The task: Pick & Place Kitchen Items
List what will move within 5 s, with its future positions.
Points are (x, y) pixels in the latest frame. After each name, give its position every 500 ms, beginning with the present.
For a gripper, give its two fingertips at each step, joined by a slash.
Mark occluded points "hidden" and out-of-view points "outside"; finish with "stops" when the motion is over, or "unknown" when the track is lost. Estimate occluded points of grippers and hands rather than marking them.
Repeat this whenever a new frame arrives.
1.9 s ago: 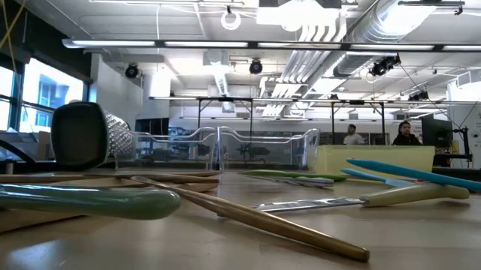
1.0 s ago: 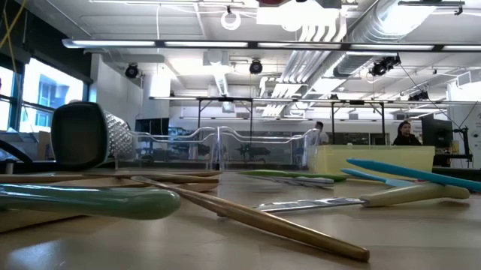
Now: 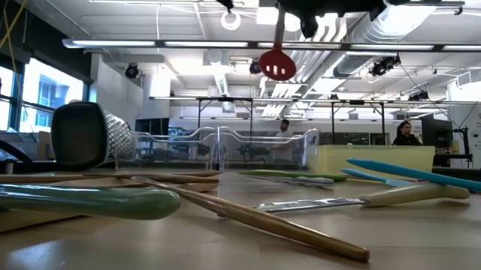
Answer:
red slotted spoon: (279, 43) (283, 62) (261, 83) (249, 109) (246, 117) (260, 119) (277, 120) (284, 122) (283, 124) (278, 131) (273, 138)
robot's left gripper: (231, 7)/outside (217, 16)/(232, 3) (191, 37)/(200, 37) (176, 53)/(183, 56) (175, 55)/(182, 59) (175, 56)/(183, 59) (180, 56)/(188, 58) stops
robot's right gripper: (278, 3)/(278, 6) (282, 42)/(282, 45) (259, 63)/(260, 65) (246, 89)/(247, 90) (238, 93)/(239, 94) (263, 88)/(263, 89) (269, 101)/(270, 101) (271, 92)/(271, 93) (270, 109)/(270, 109) (262, 124)/(262, 124) (257, 134)/(258, 134)

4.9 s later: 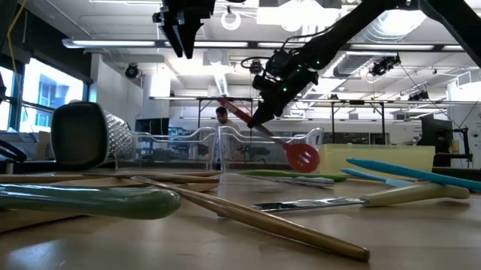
red slotted spoon: (273, 137) (271, 139) (271, 140) (270, 144) (268, 146) (266, 148) (265, 150) stops
robot's left gripper: (181, 57)/(190, 58) (181, 57)/(190, 58) (181, 57)/(190, 58) (181, 57)/(190, 58) (181, 57)/(189, 58) (178, 58)/(187, 59) (170, 59)/(179, 58) (162, 38)/(173, 26) (156, 14)/outside (144, 2)/outside outside
robot's right gripper: (258, 133)/(258, 133) (255, 133)/(256, 133) (254, 137)/(255, 137) (253, 140)/(253, 140) (253, 141)/(254, 141) (254, 119)/(256, 119) (265, 53)/(268, 53) (305, 1)/(305, 8) outside/(347, 8) (349, 63)/(338, 71) (330, 121)/(318, 123)

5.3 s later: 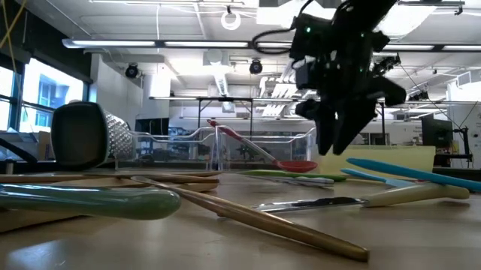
green spatula: (293, 175) (293, 175) (293, 175) (297, 175) (301, 168) (308, 123) (301, 37) (315, 13) hidden hidden hidden
silver metal knife: (295, 181) (295, 181) (297, 181) (296, 181) (297, 180) (312, 178) stops
light blue utensil: (380, 178) (380, 178) (380, 178) (380, 178) (384, 179) (401, 182) stops
robot's right gripper: (334, 155)/(323, 155) (324, 163)/(313, 162) (322, 186)/(310, 184) (324, 196)/(322, 195) (334, 178)/(332, 177) (326, 140)/(324, 140) (311, 49)/(310, 50) outside outside outside outside

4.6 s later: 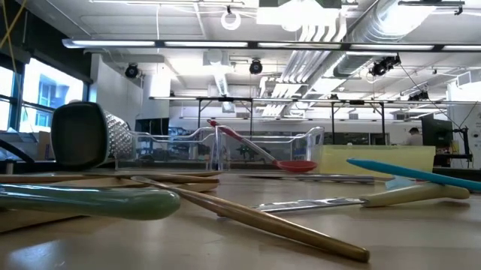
green spatula: hidden hidden hidden hidden hidden hidden (232, 15) (192, 37) (171, 66) (171, 101) (168, 115)
robot's left gripper: outside outside outside outside outside outside outside (194, 44)/(194, 44) (174, 69)/(174, 69) (175, 103)/(175, 104) (170, 118)/(170, 118)
robot's right gripper: outside outside outside outside outside outside outside outside (331, 10)/(326, 22) (324, 19)/(324, 28) (324, 22)/(324, 31)

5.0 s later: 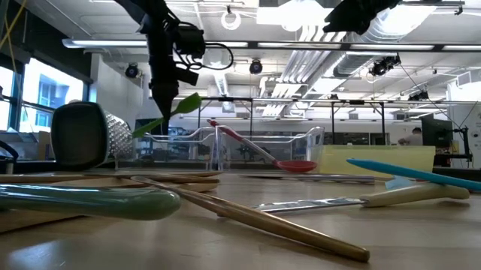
green spatula: (168, 115) (165, 129) (162, 143) (164, 147) (165, 149) (165, 157) (165, 168) stops
robot's left gripper: (170, 118)/(170, 118) (167, 129)/(167, 130) (166, 144)/(166, 144) (169, 151)/(169, 152) (170, 151)/(170, 152) (171, 150)/(171, 151) (170, 149)/(170, 151) (182, 124)/(183, 126) (190, 89)/(192, 86) (173, 71)/(172, 65) (147, 89)/(145, 85)
robot's right gripper: (324, 22)/(324, 31) (318, 31)/(317, 41) (316, 32)/(315, 42) (315, 33)/(314, 42) (315, 33)/(314, 42) (316, 33)/(315, 42) (315, 34)/(315, 42) (316, 34)/(315, 42) (316, 35)/(315, 43) (315, 31)/(311, 42) (319, 17)/(312, 32)

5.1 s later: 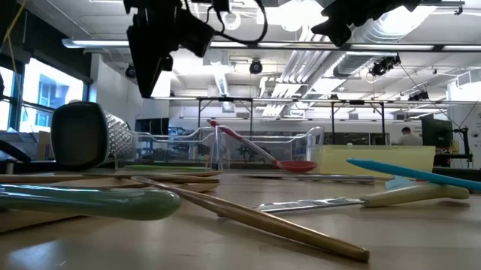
robot's left gripper: (145, 97)/(144, 93) (141, 119)/(139, 116) (111, 152)/(108, 150) (95, 146)/(91, 144) (77, 132)/(73, 129) (60, 142)/(56, 140) (47, 165)/(42, 165) (53, 168)/(49, 168) (50, 175)/(45, 175) (54, 180)/(49, 180) (53, 180)/(49, 180)

